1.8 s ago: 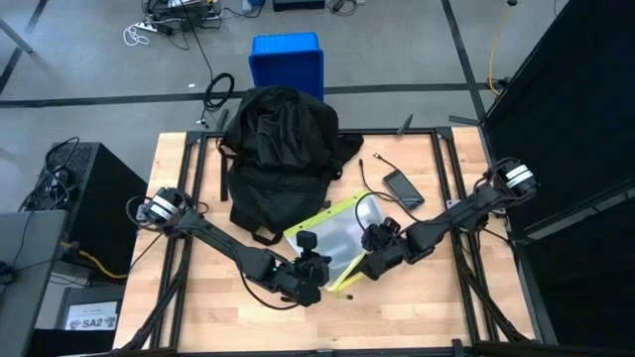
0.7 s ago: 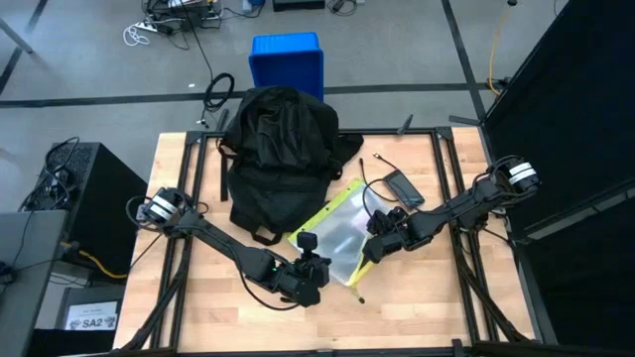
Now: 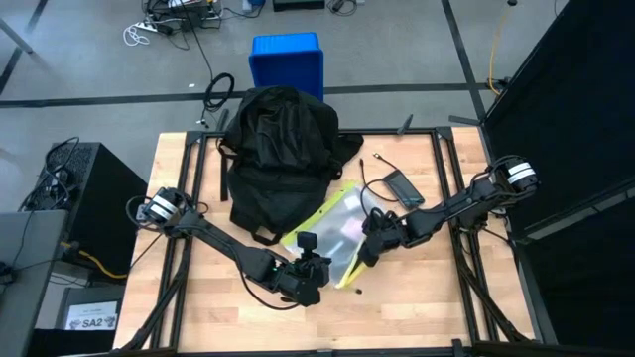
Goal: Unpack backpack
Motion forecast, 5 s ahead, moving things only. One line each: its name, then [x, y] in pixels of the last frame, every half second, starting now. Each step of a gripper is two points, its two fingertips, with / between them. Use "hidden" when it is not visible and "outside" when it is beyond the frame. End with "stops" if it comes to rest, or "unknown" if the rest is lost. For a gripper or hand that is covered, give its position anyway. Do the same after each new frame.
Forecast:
pink notepad: [357, 231] [362, 246] [371, 260] [389, 274] [404, 285] stops
robot's left gripper: [331, 259]/[331, 259] [330, 259]/[330, 259] [330, 259]/[330, 259] [330, 259]/[330, 259] [331, 260]/[331, 260] [331, 261]/[331, 261] [324, 254]/[324, 254] [317, 247]/[317, 247] [322, 249]/[322, 252] [322, 240]/[323, 254] [322, 233]/[324, 250]
robot's right gripper: [359, 245]/[368, 232] [356, 260]/[363, 246] [378, 273]/[384, 258] [408, 289]/[415, 272] [409, 292]/[417, 272] [382, 278]/[387, 264] [369, 265]/[369, 263] [354, 265]/[354, 264] [340, 250]/[340, 250] [331, 244]/[332, 244] [328, 243]/[328, 243]

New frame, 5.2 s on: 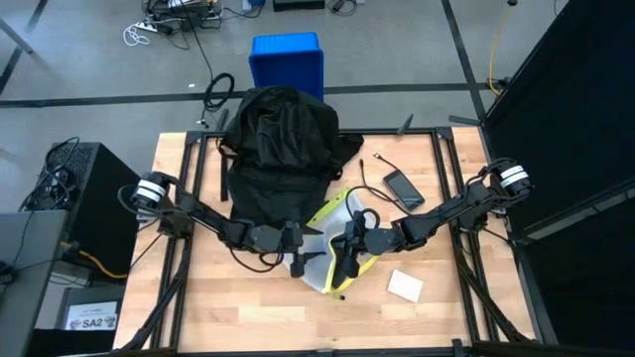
clear pouch with yellow trim: [336, 240] [335, 241] [335, 241] [334, 242] [332, 243] [331, 243] [327, 243] stops
robot's left gripper: [324, 234]/[326, 251] [335, 236]/[337, 253] [335, 236]/[337, 252] [334, 246]/[334, 246] [334, 245]/[334, 245] [334, 249]/[334, 249] stops
robot's right gripper: [328, 243]/[328, 243] [327, 245]/[327, 245] [327, 247]/[327, 247] [328, 254]/[328, 253] [346, 249]/[346, 248] [350, 235]/[350, 234] [342, 233]/[348, 223] [343, 234]/[344, 232] [360, 245]/[360, 245] [375, 260]/[375, 260] [350, 251]/[352, 246]

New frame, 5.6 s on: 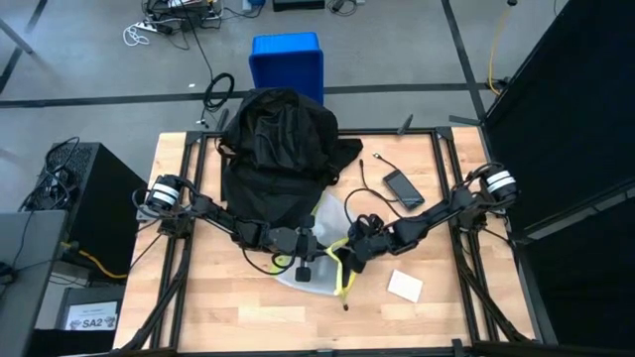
clear pouch with yellow trim: [324, 247] [324, 248] [324, 248] [325, 250] [327, 252] [328, 256] [331, 262] stops
black pen: hidden [364, 242] [391, 255] [401, 256] [406, 254] stops
black calculator: [325, 268] [325, 270] [324, 270] [326, 272] [329, 274] [332, 278] [336, 284] [345, 279] stops
robot's left gripper: [332, 253]/[332, 253] [331, 254]/[331, 254] [331, 253]/[331, 253] [331, 253]/[331, 253] [334, 256]/[334, 256] [339, 270]/[339, 270] [340, 262]/[339, 267] [339, 260]/[339, 266] [339, 260]/[338, 266] [339, 260]/[338, 266] [337, 278]/[335, 284]
robot's right gripper: [350, 243]/[350, 242] [363, 253]/[363, 252] [400, 273]/[400, 272] [418, 264]/[420, 261] [379, 263]/[382, 258] [339, 257]/[340, 254] [342, 274]/[342, 272] [356, 292]/[356, 290] [369, 292]/[371, 286] [368, 276]/[372, 265] [362, 273]/[365, 262]

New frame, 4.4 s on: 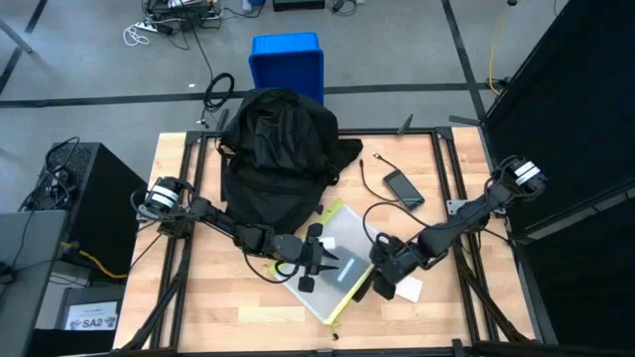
clear pouch with yellow trim: [331, 262] [330, 261] [328, 260] [326, 259] [326, 258] [325, 258] [319, 259] [316, 260] stops
black calculator: [346, 275] [344, 275] [342, 274] [340, 274] [341, 276] [341, 277] [335, 284] [330, 288] stops
small white eraser: [326, 243] [325, 242] [323, 241] [321, 240] [321, 239] [320, 239] [315, 240] [311, 241] stops
robot's left gripper: [339, 260]/[338, 266] [337, 273]/[335, 279] [333, 276]/[331, 282] [334, 267]/[333, 273] [335, 265]/[334, 271] [334, 265]/[334, 271] [334, 257]/[334, 263] [334, 253]/[334, 259] [328, 251]/[328, 257] [323, 257]/[323, 264] [322, 264]/[321, 270]
robot's right gripper: [371, 279]/[375, 268] [363, 272]/[366, 261] [361, 270]/[364, 259] [355, 272]/[357, 260] [355, 272]/[356, 262] [360, 264]/[363, 254] [353, 275]/[355, 266] [345, 277]/[346, 269] [352, 281]/[350, 274] [362, 285]/[360, 277] [355, 307]/[352, 298]

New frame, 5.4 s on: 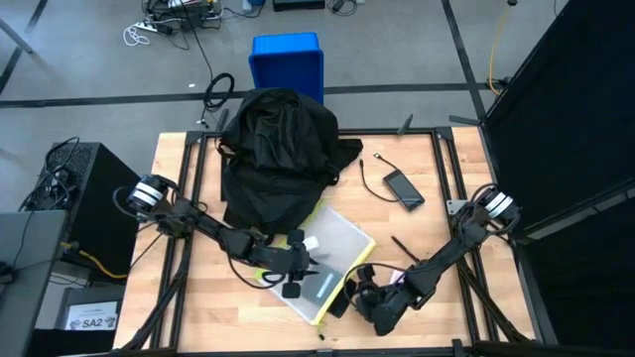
robot's right gripper: [355, 309]/[351, 296] [346, 318]/[344, 290] [334, 319]/[334, 293] [339, 308]/[339, 278] [342, 313]/[351, 286] [336, 309]/[345, 284] [339, 303]/[347, 277] [355, 302]/[365, 278] [346, 308]/[356, 290] [341, 303]/[351, 286] [329, 305]/[334, 288]

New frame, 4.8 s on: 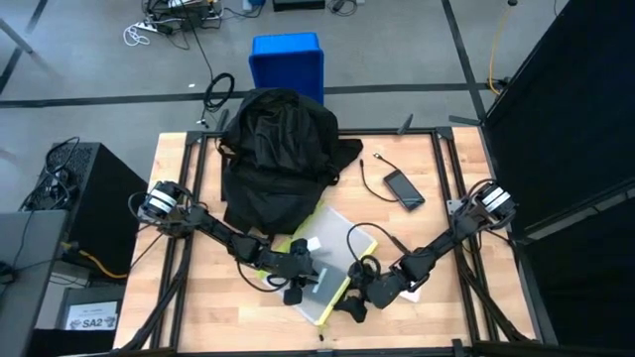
robot's left gripper: [317, 276]/[317, 282] [317, 277]/[317, 282] [317, 277]/[317, 282] [317, 276]/[317, 282] [318, 277]/[317, 282] [319, 273]/[318, 279] [319, 271]/[319, 277] [308, 272]/[308, 279] [295, 301]/[294, 308] [305, 290]/[305, 297] [307, 288]/[307, 294]
robot's right gripper: [333, 304]/[340, 287] [334, 307]/[339, 289] [343, 287]/[349, 268] [350, 288]/[356, 269] [342, 290]/[347, 271] [334, 302]/[336, 286] [328, 301]/[328, 287] [330, 299]/[331, 286] [334, 295]/[335, 281] [330, 294]/[331, 280] [327, 295]/[327, 289]

